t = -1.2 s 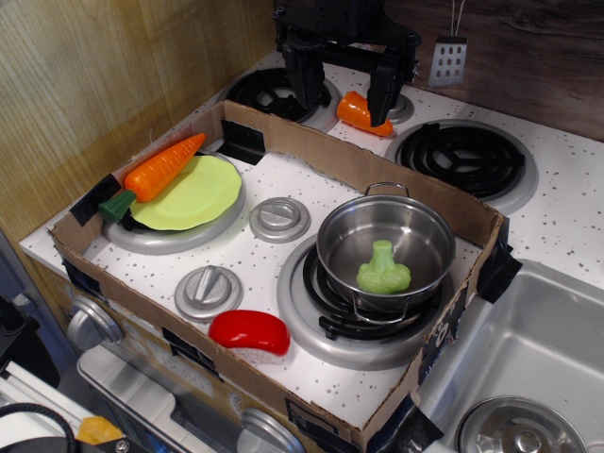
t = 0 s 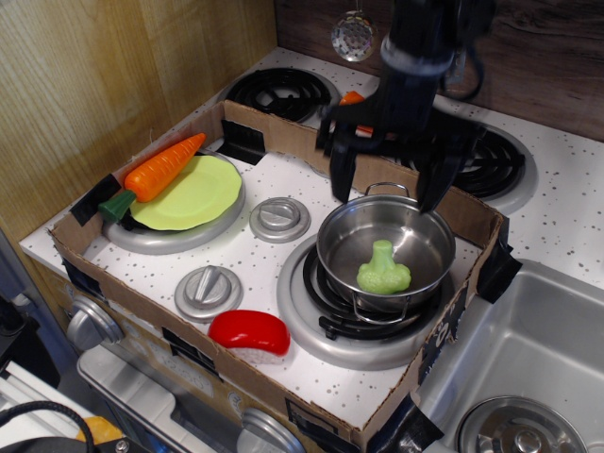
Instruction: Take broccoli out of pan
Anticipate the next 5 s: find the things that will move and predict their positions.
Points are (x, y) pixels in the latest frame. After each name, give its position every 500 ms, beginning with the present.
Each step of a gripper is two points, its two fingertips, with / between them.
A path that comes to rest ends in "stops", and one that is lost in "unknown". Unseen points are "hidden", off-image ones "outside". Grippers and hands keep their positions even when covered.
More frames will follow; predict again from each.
green toy broccoli: (383, 271) (383, 271) (383, 271) (383, 272) (383, 262) (365, 208) (274, 174) (212, 224) (175, 262) (156, 268) (139, 265)
black robot gripper: (341, 201)/(425, 210) (340, 233)/(422, 240) (340, 264)/(419, 269) (349, 271)/(417, 274) (355, 264)/(413, 265) (335, 209)/(395, 210) (244, 176)/(305, 176) (184, 229)/(242, 224) (147, 268)/(202, 261) (142, 252)/(209, 248) (152, 198)/(235, 201)

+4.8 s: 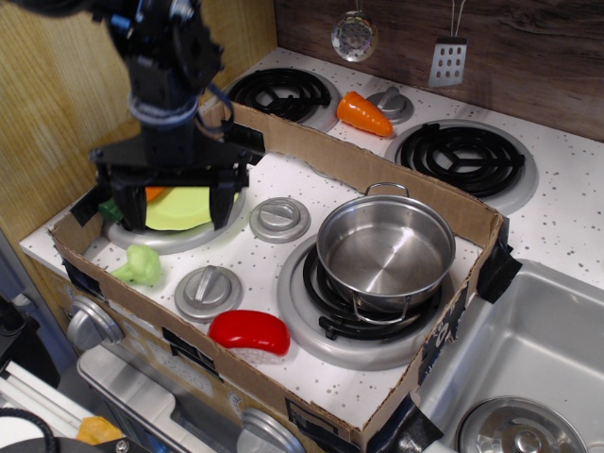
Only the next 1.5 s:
black robot gripper: (137, 230)/(218, 228) (169, 162)/(254, 169) (176, 143)/(260, 151) (176, 143)/(260, 151)

